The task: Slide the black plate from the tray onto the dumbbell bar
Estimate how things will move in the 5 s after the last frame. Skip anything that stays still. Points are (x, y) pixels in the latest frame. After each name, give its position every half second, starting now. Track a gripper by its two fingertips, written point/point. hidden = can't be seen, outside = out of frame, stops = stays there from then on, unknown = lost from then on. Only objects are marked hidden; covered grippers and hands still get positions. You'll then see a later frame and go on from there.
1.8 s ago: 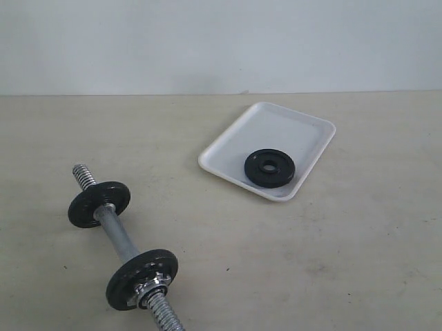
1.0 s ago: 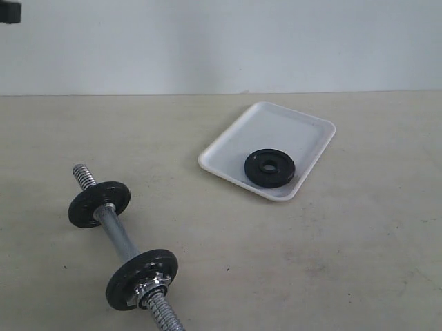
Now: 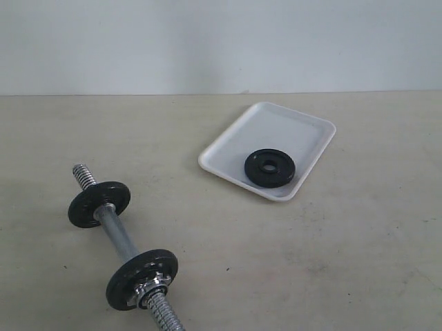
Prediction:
robot's left gripper: outside outside outside (40, 184)/(42, 182) (47, 183)/(49, 182) (60, 216)/(69, 210) (32, 248)/(89, 202) (71, 254)/(116, 204) (77, 249)/(120, 205) (103, 255)/(147, 215) (114, 243)/(159, 208)
robot's right gripper: outside (381, 22)/(382, 22) (379, 27)/(380, 27) (377, 37)/(378, 37) (377, 37)/(378, 37) (377, 37)/(378, 37) (375, 37)/(376, 37) (371, 35)/(372, 35) stops

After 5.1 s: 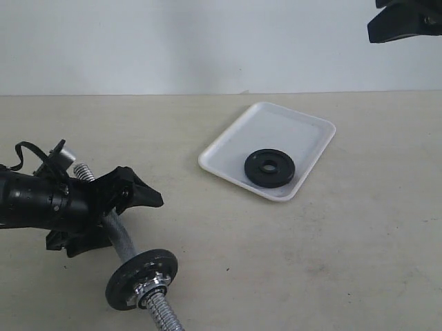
chrome dumbbell bar with plates: (121, 239) (126, 238) (134, 235) (133, 227) (96, 209) (58, 191) (65, 192) (80, 191) stops
robot's left gripper: (118, 244)/(162, 208) (136, 236)/(175, 199) (149, 238)/(163, 224) (165, 219)/(175, 211) (101, 207)/(114, 210) (78, 179)/(89, 187) (98, 183)/(106, 191) (111, 177)/(119, 185) stops
robot's right gripper: (371, 33)/(372, 33) (371, 33)/(372, 33) (371, 33)/(372, 33) (370, 38)/(371, 38) (370, 40)/(371, 39) (380, 21)/(381, 21) (360, 31)/(362, 31) (269, 95)/(324, 78) (263, 137)/(314, 126) (248, 176)/(293, 151) (247, 173)/(291, 147)

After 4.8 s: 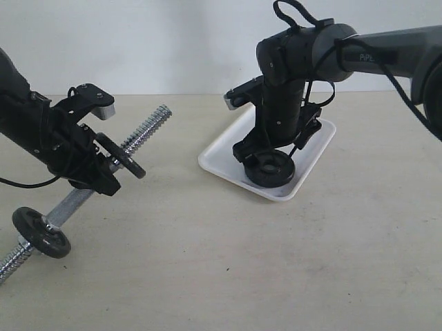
black weight plate: (269, 168) (269, 168) (270, 168) (272, 168) (272, 168) (272, 168) (272, 168) (272, 168) (273, 167) (274, 167) (255, 161)
robot's right gripper: (251, 175)/(294, 149) (246, 172)/(289, 146) (247, 180)/(289, 156) (250, 184)/(295, 166) (244, 181)/(291, 167) (248, 179)/(294, 164) (248, 182)/(295, 168) (251, 185)/(298, 171) (250, 183)/(291, 172) (250, 183)/(290, 172) (229, 171)/(268, 167)

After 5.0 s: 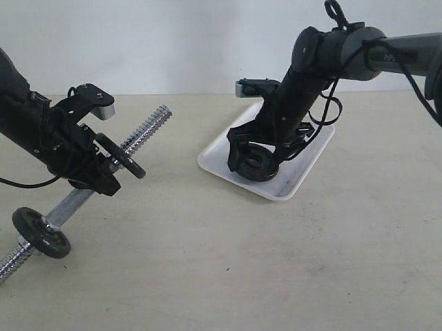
black weight plate: (255, 161) (251, 152) (240, 131) (231, 106) (217, 97) (209, 92) (201, 86) (197, 81) (199, 76) (205, 69) (213, 65)
chrome dumbbell bar with plates: (80, 194) (75, 196) (72, 196) (70, 191) (75, 182) (85, 176) (95, 170) (102, 165) (106, 161) stops
robot's left gripper: (111, 180)/(119, 188) (107, 182)/(114, 190) (102, 183)/(109, 193) (101, 177)/(108, 186) (102, 164)/(109, 174) (118, 154)/(125, 164) (122, 151)/(128, 162) (137, 145)/(143, 156) stops
robot's right gripper: (229, 171)/(268, 167) (227, 155)/(264, 154) (214, 115)/(245, 129) (210, 88)/(237, 111) (190, 83)/(219, 112) (181, 45)/(211, 83) (172, 62)/(206, 95) (174, 63)/(208, 96) (176, 57)/(212, 92) (175, 56)/(211, 89) (201, 49)/(233, 81)

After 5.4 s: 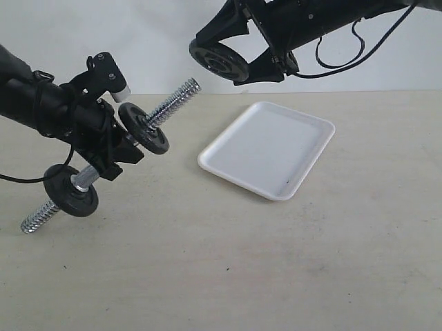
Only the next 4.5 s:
black weight plate: (219, 61) (212, 55) (208, 48) (205, 46) (197, 48) (200, 53) (201, 55) (202, 60) (202, 62) (199, 64)
chrome dumbbell bar with plates: (107, 159) (113, 156) (117, 154) (120, 154) (124, 153) (124, 155) (124, 156) (122, 155) (122, 155) (124, 151)
robot's left gripper: (139, 142)/(145, 154) (143, 138)/(150, 148) (148, 134)/(155, 144) (152, 133)/(160, 142) (154, 132)/(161, 141) (154, 133)/(161, 142) (154, 134)/(161, 143) (151, 135)/(158, 144) (151, 135)/(158, 144) (154, 130)/(161, 140)
robot's right gripper: (198, 43)/(229, 78) (189, 39)/(219, 74) (189, 27)/(219, 63) (181, 28)/(211, 64) (177, 29)/(208, 64) (179, 39)/(211, 71) (180, 41)/(212, 73) (181, 45)/(213, 76) (181, 46)/(213, 77) (178, 47)/(210, 78)

